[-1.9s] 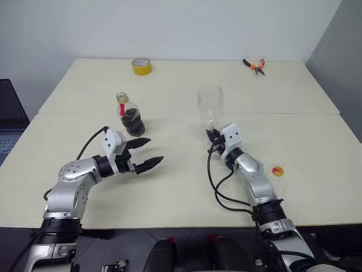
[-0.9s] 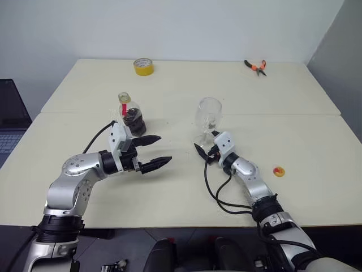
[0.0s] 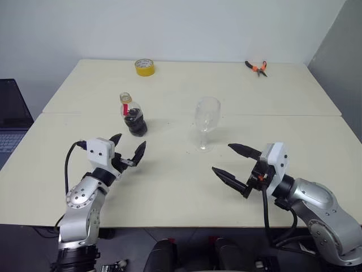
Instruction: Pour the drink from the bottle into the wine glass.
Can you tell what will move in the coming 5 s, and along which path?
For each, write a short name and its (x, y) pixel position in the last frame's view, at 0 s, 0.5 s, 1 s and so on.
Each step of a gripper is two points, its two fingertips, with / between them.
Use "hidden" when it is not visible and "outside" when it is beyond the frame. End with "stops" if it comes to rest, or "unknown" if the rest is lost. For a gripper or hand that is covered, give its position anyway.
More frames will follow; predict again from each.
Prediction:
plastic cola bottle: (132, 115) (132, 115) (132, 115) (146, 105) (160, 95) (176, 87) (185, 84) (190, 81) (191, 78) stops
left gripper: (122, 134)/(146, 141) (117, 124)/(141, 129) (124, 115)/(143, 117) (137, 105)/(155, 109) (150, 95)/(167, 101) (166, 86)/(181, 95) (176, 78)/(184, 92) (181, 73)/(184, 89) (184, 69)/(182, 85) (187, 69)/(182, 84) (188, 69)/(182, 84)
right gripper: (212, 167)/(228, 145) (207, 167)/(222, 142) (206, 168)/(221, 142) (213, 156)/(233, 133) (221, 143)/(244, 123) (221, 135)/(246, 117) (217, 132)/(242, 115) (213, 130)/(238, 115) (210, 130)/(235, 115) (208, 131)/(233, 116) (209, 133)/(233, 118)

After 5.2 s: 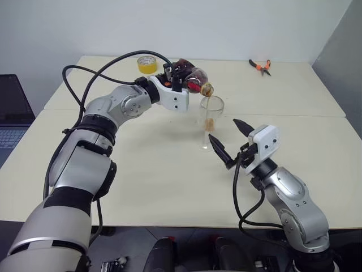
plastic cola bottle: (193, 77) (194, 79) (195, 75) (194, 75) (193, 74) (192, 74) (192, 73) (194, 74) (180, 82) (157, 96) (135, 110)
left gripper: (189, 69)/(183, 83) (191, 71)/(183, 85) (191, 67)/(184, 81) (191, 67)/(183, 81) (190, 67)/(183, 81) (189, 67)/(182, 80) (190, 66)/(182, 80) (191, 67)/(185, 81) (176, 78)/(176, 89) (150, 95)/(159, 101) (124, 112)/(142, 113)
right gripper: (209, 134)/(233, 119) (205, 136)/(229, 121) (205, 135)/(229, 120) (205, 135)/(229, 120) (205, 135)/(229, 120) (205, 135)/(228, 120) (204, 134)/(228, 119) (204, 135)/(228, 119) (200, 140)/(223, 123) (194, 150)/(214, 128) (188, 159)/(205, 133)

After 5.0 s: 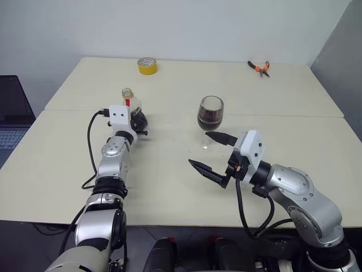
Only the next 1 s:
left gripper: (124, 112)/(142, 113) (118, 124)/(141, 125) (113, 139)/(139, 139)
right gripper: (188, 159)/(205, 133) (210, 153)/(231, 136) (237, 146)/(264, 140)

